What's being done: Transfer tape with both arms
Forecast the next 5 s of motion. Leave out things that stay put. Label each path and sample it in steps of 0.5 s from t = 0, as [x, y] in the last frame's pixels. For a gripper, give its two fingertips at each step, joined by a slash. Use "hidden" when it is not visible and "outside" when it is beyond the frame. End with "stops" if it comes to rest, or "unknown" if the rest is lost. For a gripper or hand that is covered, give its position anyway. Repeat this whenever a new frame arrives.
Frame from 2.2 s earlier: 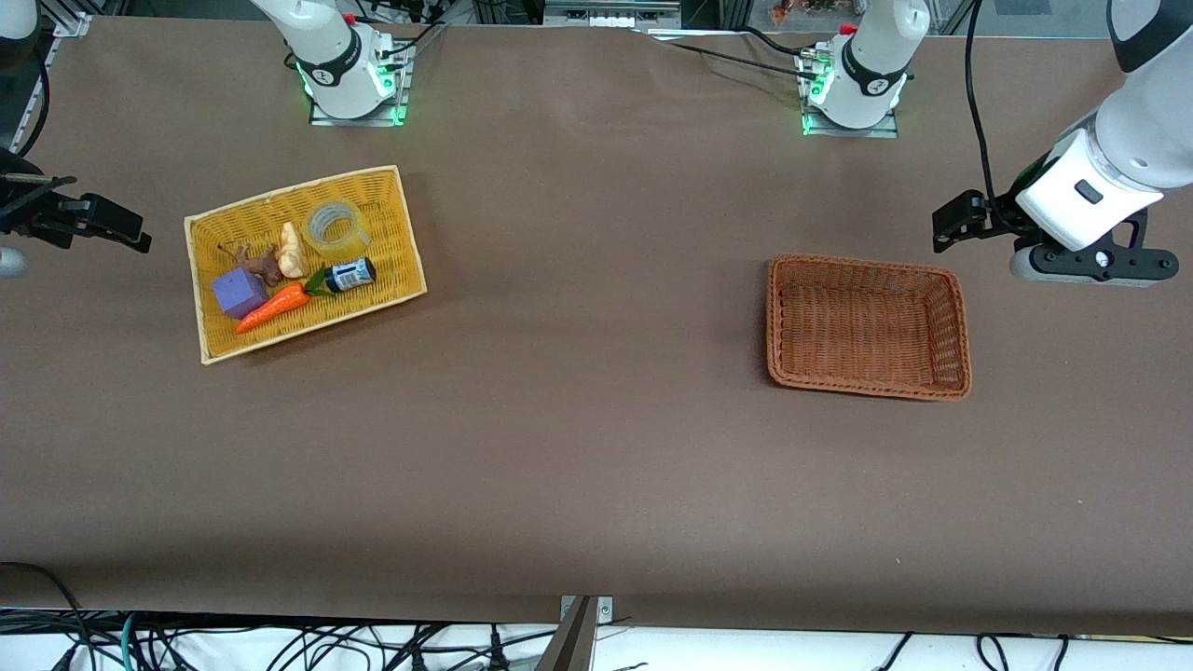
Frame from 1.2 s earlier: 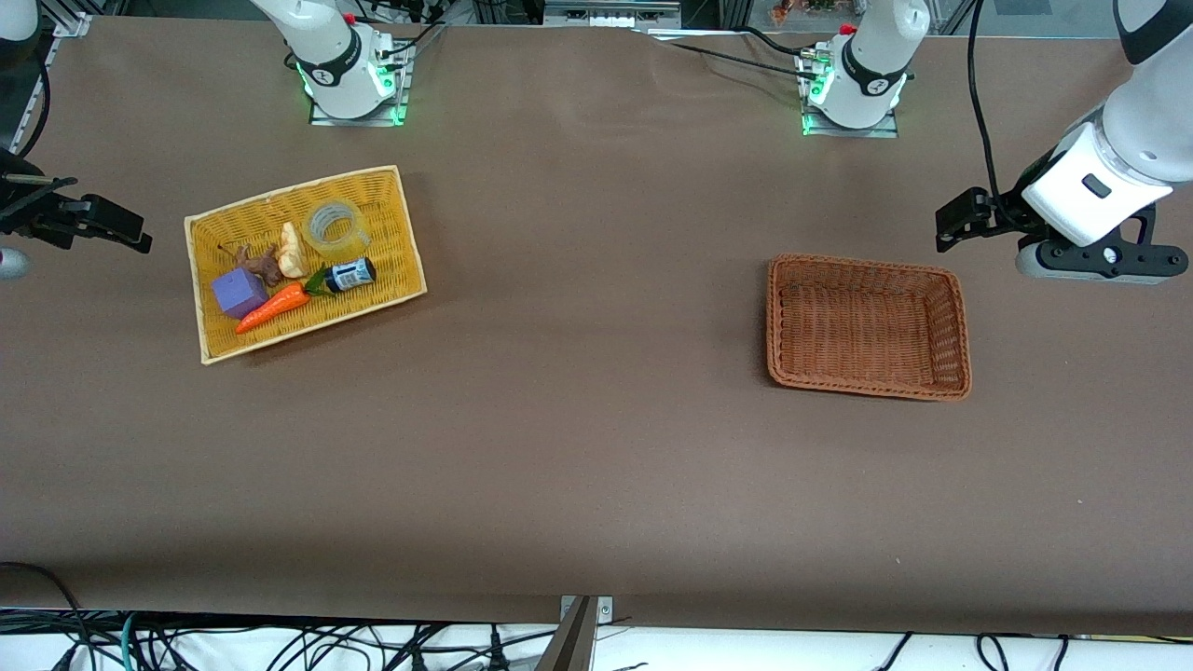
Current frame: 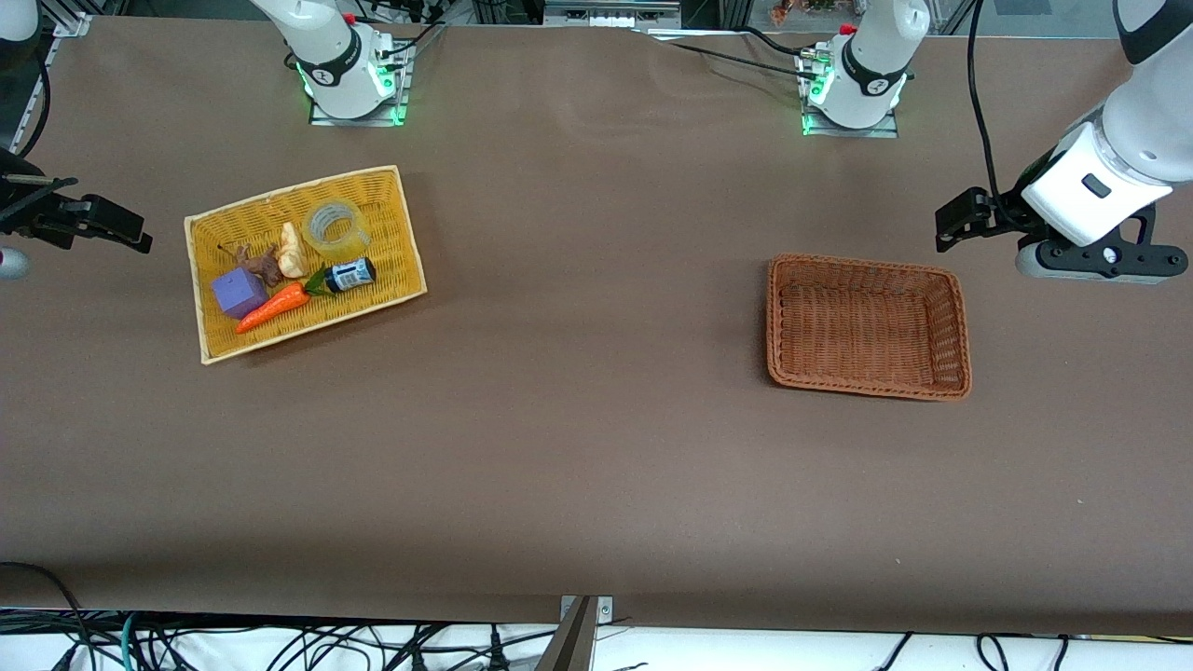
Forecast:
robot's right gripper: [74, 242]/[146, 246] [78, 243]/[149, 247] [99, 247]/[171, 248] [106, 248]/[178, 248] [160, 252]/[223, 253] [246, 208]/[298, 215] [305, 203]/[355, 209] [333, 230]/[379, 234] [342, 239]/[388, 242] [331, 228]/[378, 230] [332, 224]/[379, 227]

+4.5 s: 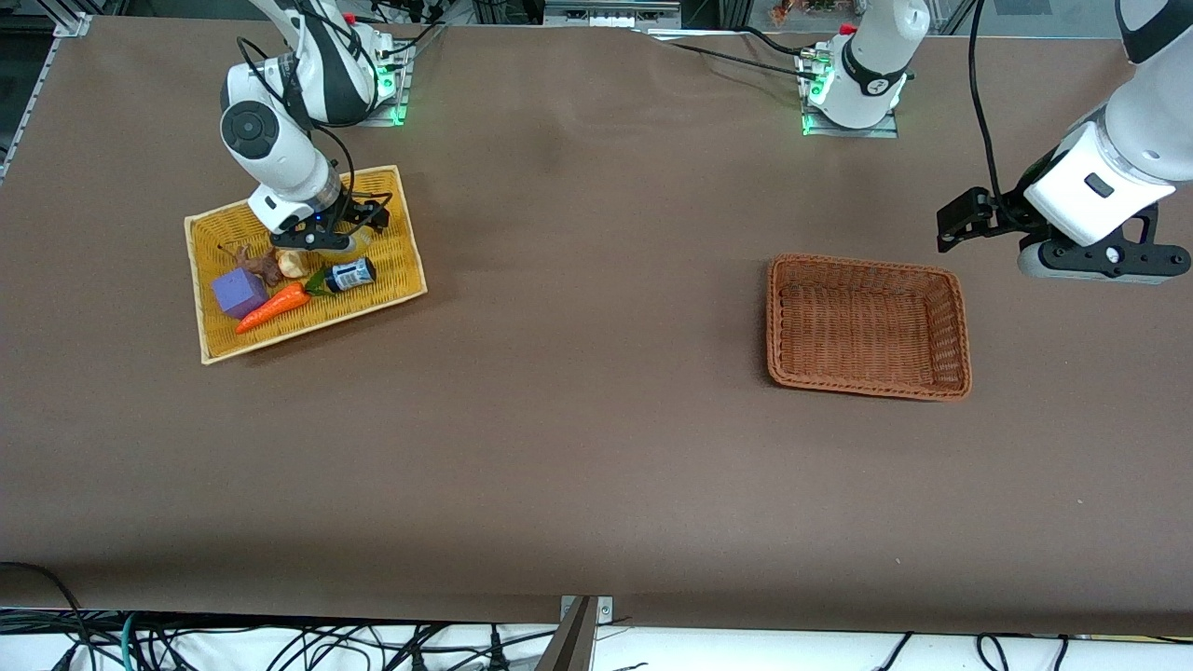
yellowish tape roll: [335, 227] [335, 227] [334, 230] [332, 234] [378, 239] [448, 245] [512, 261] [570, 289] hidden hidden [585, 296]
robot's left gripper: [943, 243]/[1018, 248] [943, 243]/[1019, 248] [943, 243]/[1019, 248] [943, 243]/[1019, 248] [944, 244]/[1019, 248] [944, 244]/[1019, 248] [944, 244]/[1019, 249] [949, 245]/[1025, 249] [950, 246]/[1025, 249] [950, 246]/[1025, 249] [903, 239]/[974, 247]
robot's right gripper: [331, 227]/[378, 230] [332, 224]/[379, 227] [339, 228]/[376, 229] [347, 231]/[358, 231] [317, 222]/[329, 223] [439, 219]/[452, 220] [553, 260]/[564, 263] [603, 294]/[614, 297] [601, 298]/[622, 304] [539, 309]/[596, 315] [267, 348]/[336, 351]

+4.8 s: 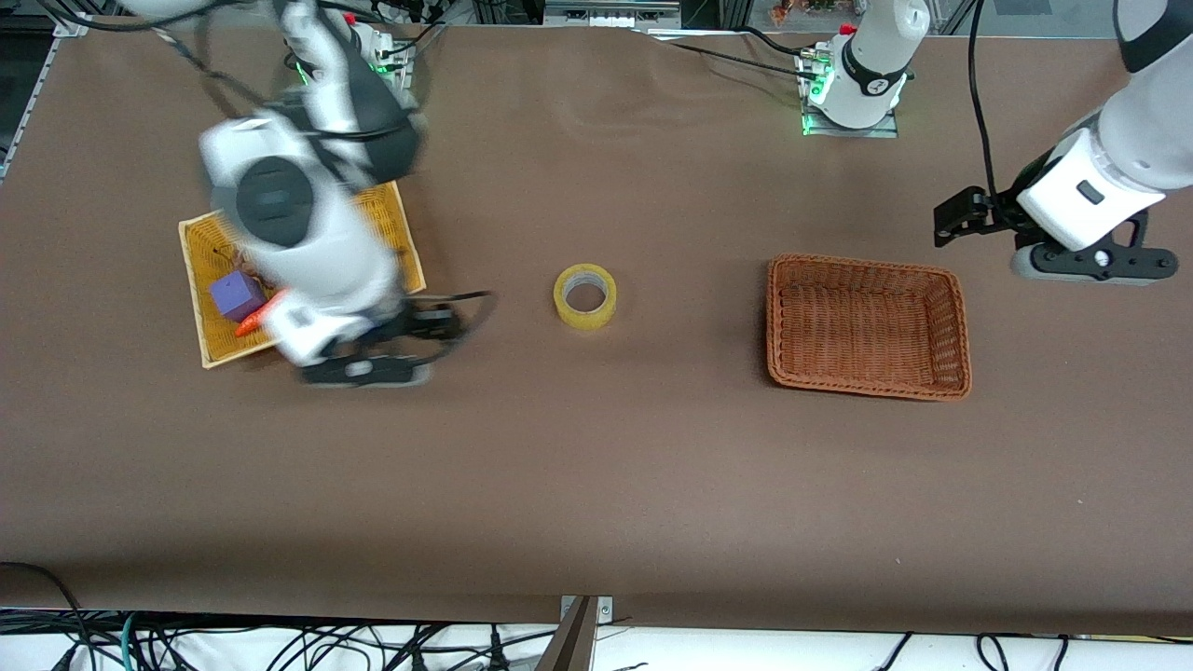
yellowish tape roll: [585, 296] [585, 296] [585, 296] [585, 296] [588, 298] [661, 306] [754, 316] [844, 326] stops
robot's left gripper: [940, 238]/[1014, 243] [796, 256]/[861, 263] [676, 287]/[732, 294] [598, 288]/[646, 294] [603, 299]/[631, 303] [627, 302]/[639, 304] [750, 326]/[764, 326] [867, 327]/[880, 328] [864, 330]/[888, 333] [912, 310]/[975, 323] [993, 233]/[1074, 245]
robot's right gripper: [380, 342]/[447, 342] [179, 339]/[250, 347] [54, 283]/[127, 304] outside/[68, 258] [27, 227]/[102, 234] [40, 234]/[113, 241] [46, 235]/[120, 241] [50, 236]/[124, 241] stops

